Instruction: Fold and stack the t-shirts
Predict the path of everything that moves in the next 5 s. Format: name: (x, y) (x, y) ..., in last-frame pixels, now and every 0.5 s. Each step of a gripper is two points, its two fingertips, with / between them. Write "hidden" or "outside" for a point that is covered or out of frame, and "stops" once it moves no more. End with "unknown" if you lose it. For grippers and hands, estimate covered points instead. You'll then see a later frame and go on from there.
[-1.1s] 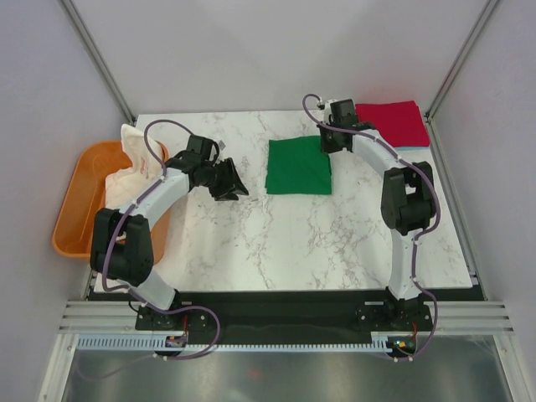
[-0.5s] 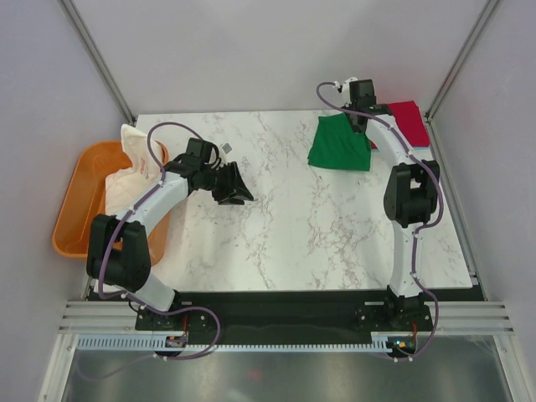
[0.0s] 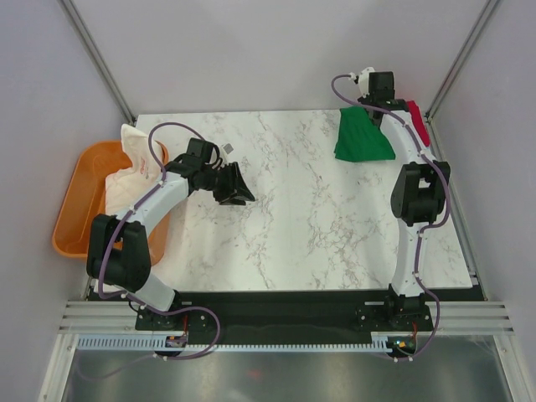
green folded t-shirt: (364, 135) (371, 127) (375, 122) (382, 117) (383, 118) (381, 120) (382, 118) (385, 120) stops
robot's left gripper: (246, 203)/(254, 199) (246, 203)/(254, 199) (246, 203)/(254, 199) (246, 202)/(254, 199) (245, 202)/(253, 198) (245, 202)/(253, 198) (244, 202)/(253, 199) (242, 191)/(250, 189) (233, 161)/(248, 162) (228, 197)/(244, 202) (225, 200)/(241, 206)
robot's right gripper: (382, 113)/(382, 113) (392, 105)/(392, 105) (391, 103)/(391, 103) (402, 91)/(402, 91) (403, 92)/(403, 92) (408, 100)/(408, 100) (412, 97)/(418, 94) (406, 79)/(437, 75) (380, 118)/(410, 125) (364, 179)/(390, 187) (365, 179)/(390, 187)

